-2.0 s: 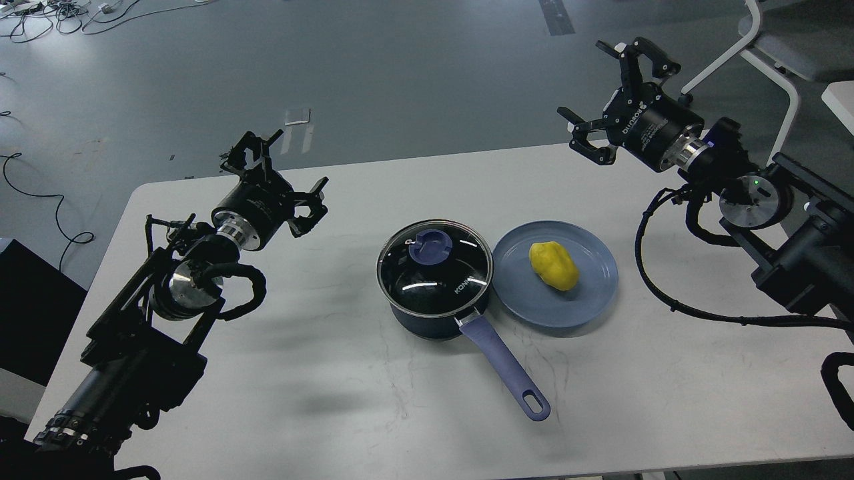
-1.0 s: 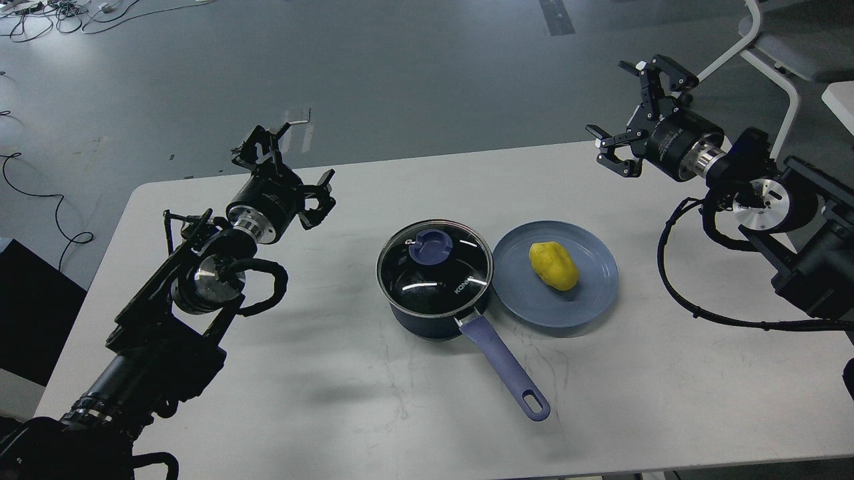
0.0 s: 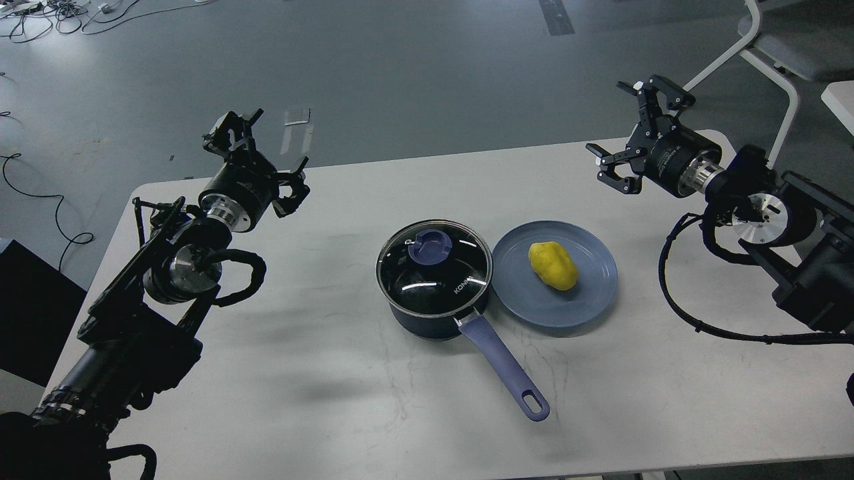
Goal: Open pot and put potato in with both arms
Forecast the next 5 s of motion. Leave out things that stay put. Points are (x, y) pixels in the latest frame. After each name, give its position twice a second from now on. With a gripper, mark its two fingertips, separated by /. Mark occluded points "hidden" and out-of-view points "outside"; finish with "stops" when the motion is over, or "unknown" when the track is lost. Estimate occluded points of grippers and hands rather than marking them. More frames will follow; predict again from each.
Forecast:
robot's left gripper: (259, 110)/(303, 153) (273, 44)/(252, 73) (451, 229)/(420, 179) (474, 273)/(448, 220) (462, 263)/(432, 217) (464, 276)/(436, 229) (463, 273)/(434, 228) (463, 267)/(438, 231) (464, 264)/(436, 227) (463, 273)/(439, 238) (455, 260)/(443, 244)
robot's right gripper: (616, 84)/(586, 140) (640, 93)/(610, 149) (662, 89)/(632, 146) (669, 98)/(642, 154) (670, 101)/(643, 157) (671, 110)/(645, 165) (672, 112)/(646, 167) (675, 116)/(649, 170) (676, 118)/(650, 172) stops

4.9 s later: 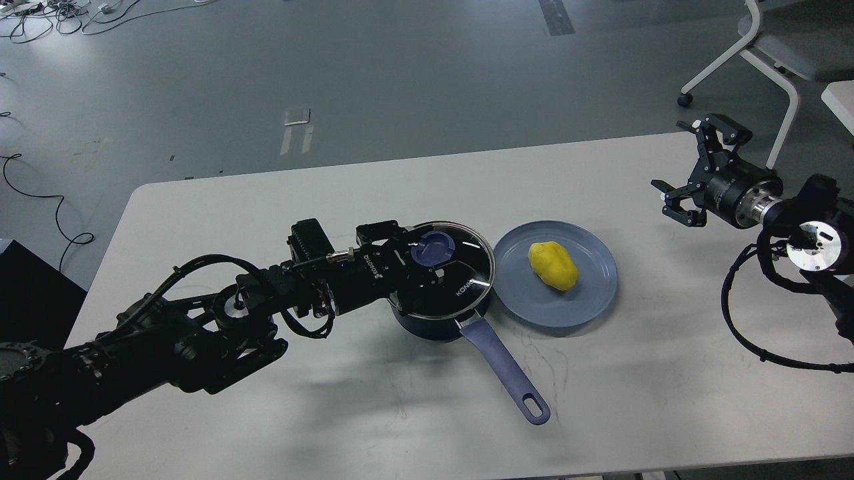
glass lid with blue knob: (438, 269) (440, 249) (378, 223) (325, 270) (302, 292) (307, 299) (294, 296) stops
robot's left gripper: (456, 261)/(444, 245) (457, 242)/(445, 226) (418, 209)/(405, 193) (334, 256)/(320, 244) (315, 276)/(299, 267) (322, 302)/(284, 283) (319, 269)/(280, 258) (294, 142)/(262, 154) (250, 35)/(269, 95) (258, 70)/(276, 127) (248, 72)/(269, 127)
robot's right gripper: (677, 123)/(652, 177) (677, 123)/(652, 177) (671, 128)/(647, 182) (668, 128)/(644, 182) (668, 125)/(645, 179) (668, 128)/(644, 182) (667, 120)/(644, 174) (604, 110)/(603, 163) (534, 200)/(570, 202) (547, 251)/(584, 241) (538, 271)/(574, 259)

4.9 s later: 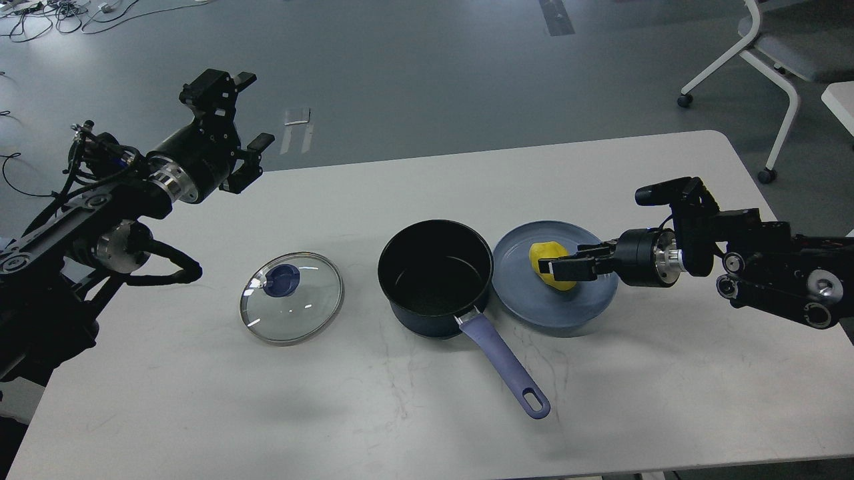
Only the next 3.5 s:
yellow potato: (554, 265) (551, 265) (542, 261) (497, 222) (455, 225) (448, 261) stops
robot's left gripper: (250, 73)/(270, 129) (240, 77)/(262, 132) (234, 76)/(258, 130) (233, 80)/(256, 134) (226, 72)/(252, 126) (229, 74)/(255, 129) (248, 81)/(282, 134) (255, 110)/(293, 159)
robot's right gripper: (539, 270)/(575, 258) (530, 275)/(558, 263) (530, 275)/(545, 267) (507, 207)/(522, 198) (427, 242)/(459, 216) (421, 235)/(456, 215) (469, 49)/(478, 101) (555, 64)/(526, 122)

